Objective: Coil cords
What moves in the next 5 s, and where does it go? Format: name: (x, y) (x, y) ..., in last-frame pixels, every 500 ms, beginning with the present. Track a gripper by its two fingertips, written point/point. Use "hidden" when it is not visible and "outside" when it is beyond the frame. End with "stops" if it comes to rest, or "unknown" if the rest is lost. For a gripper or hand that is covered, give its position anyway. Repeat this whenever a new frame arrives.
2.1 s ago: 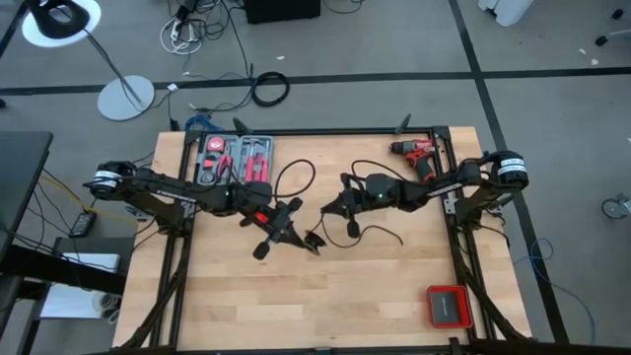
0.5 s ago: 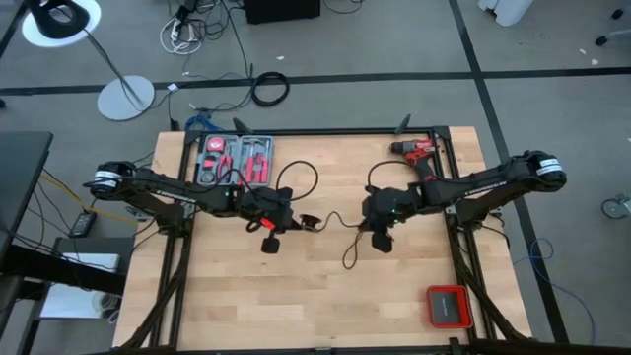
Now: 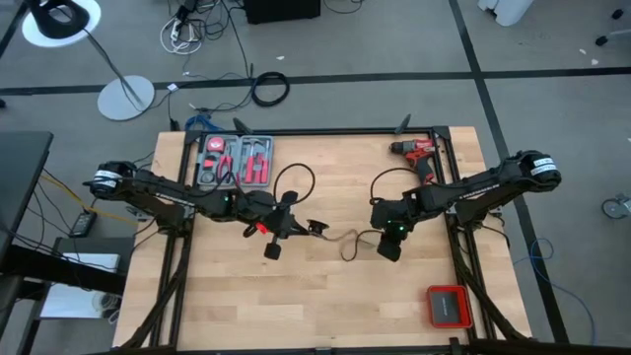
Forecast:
robot's left gripper: (309, 234)/(309, 234) (308, 242)/(308, 242) (311, 239)/(311, 239) (312, 238)/(312, 238) (315, 235)/(315, 235) (315, 235)/(315, 235) (315, 235)/(315, 235) (314, 240)/(314, 240) (314, 242)/(314, 242) (310, 250)/(310, 250) (307, 239)/(307, 239)
robot's right gripper: (382, 249)/(383, 246) (372, 252)/(373, 244) (336, 233)/(335, 223) (345, 235)/(345, 227) (348, 250)/(346, 241) (347, 250)/(346, 241) (346, 249)/(346, 243) (346, 248)/(346, 247) (347, 251)/(347, 251) (338, 218)/(338, 217) (331, 211)/(331, 210)

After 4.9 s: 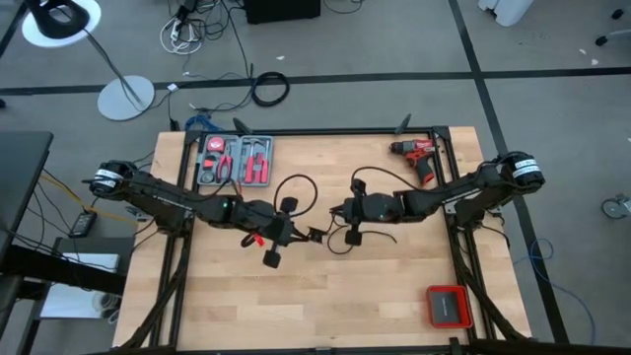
black webcam with cord: (340, 236) (339, 235) (337, 232) (336, 229) (336, 223) (334, 222) (333, 221) stops
robot's left gripper: (308, 240)/(308, 240) (306, 239)/(306, 239) (304, 238)/(304, 238) (302, 235)/(302, 235) (296, 230)/(296, 230) (299, 224)/(299, 224) (304, 223)/(304, 223) (304, 224)/(304, 224) (304, 224)/(304, 224) (306, 219)/(306, 219) (311, 216)/(311, 216)
robot's right gripper: (331, 211)/(331, 211) (327, 208)/(327, 208) (326, 205)/(326, 204) (323, 200)/(323, 199) (321, 187)/(321, 186) (325, 199)/(325, 199) (324, 204)/(324, 203) (324, 201)/(324, 200) stops

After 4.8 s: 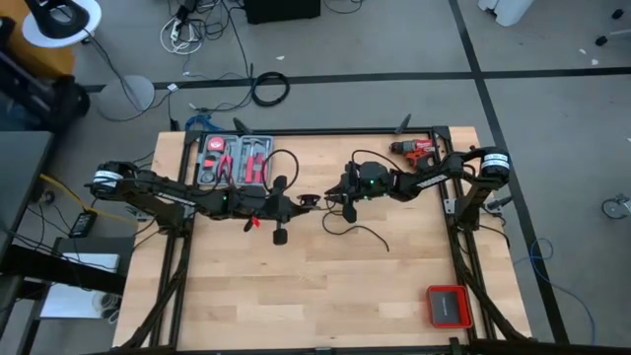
robot's left gripper: (310, 212)/(310, 212) (313, 222)/(313, 222) (314, 224)/(314, 224) (315, 216)/(315, 216) (314, 210)/(314, 210) (321, 213)/(321, 213) stops
robot's right gripper: (325, 199)/(325, 195) (341, 220)/(341, 218) (344, 206)/(343, 202) (337, 190)/(337, 184) (333, 191)/(333, 185) (333, 193)/(332, 186) (332, 195)/(331, 188) (332, 196)/(332, 190) (332, 197)/(332, 190) (332, 197)/(331, 190) (327, 202)/(326, 195)

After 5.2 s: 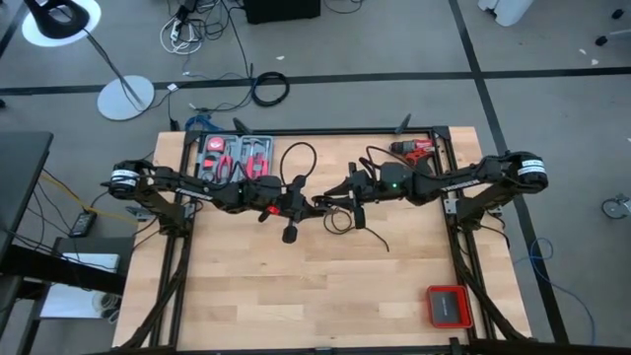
robot's left gripper: (323, 216)/(323, 216) (323, 215)/(323, 215) (324, 211)/(324, 211) (321, 206)/(321, 213) (312, 200)/(312, 208) (311, 198)/(311, 205) (313, 202)/(314, 210) (318, 201)/(319, 208) (321, 198)/(321, 201) (321, 199)/(321, 199) (311, 205)/(311, 205)

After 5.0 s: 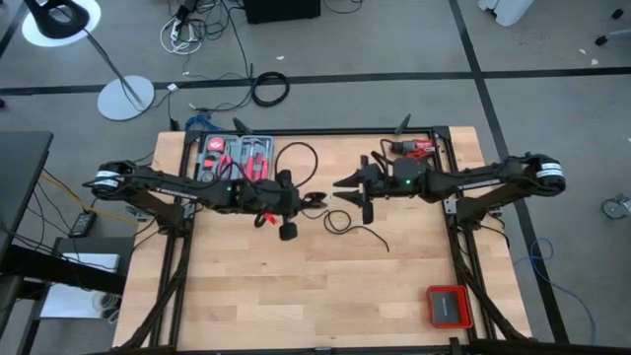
black webcam with cord: (336, 215) (336, 219) (336, 223) (337, 222) (337, 222) (338, 221) (338, 223) (335, 223) (333, 224) (334, 228) (337, 232)
robot's left gripper: (311, 205)/(311, 205) (312, 224)/(312, 224) (314, 221)/(314, 221) (317, 218)/(317, 218) (318, 218)/(318, 218) (320, 217)/(320, 217) (316, 223)/(316, 223) (305, 222)/(305, 222) (301, 223)/(301, 223) (306, 228)/(306, 228) (311, 229)/(311, 229)
robot's right gripper: (333, 194)/(333, 186) (333, 213)/(332, 205) (325, 223)/(323, 216) (324, 224)/(322, 217) (323, 223)/(321, 216) (323, 220)/(323, 218) (322, 211)/(322, 211) (334, 197)/(334, 197) (353, 219)/(353, 218) (377, 244)/(377, 239) (341, 222)/(341, 215)

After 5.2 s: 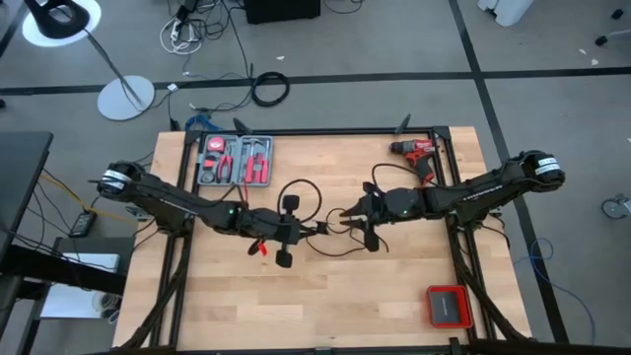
robot's left gripper: (316, 233)/(316, 233) (325, 233)/(325, 233) (326, 233)/(326, 233) (317, 222)/(318, 228) (311, 227)/(312, 234) (314, 227)/(314, 234) (315, 223)/(315, 230) (319, 225)/(319, 226) (318, 225)/(318, 225) (312, 225)/(312, 225) (307, 247)/(307, 247)

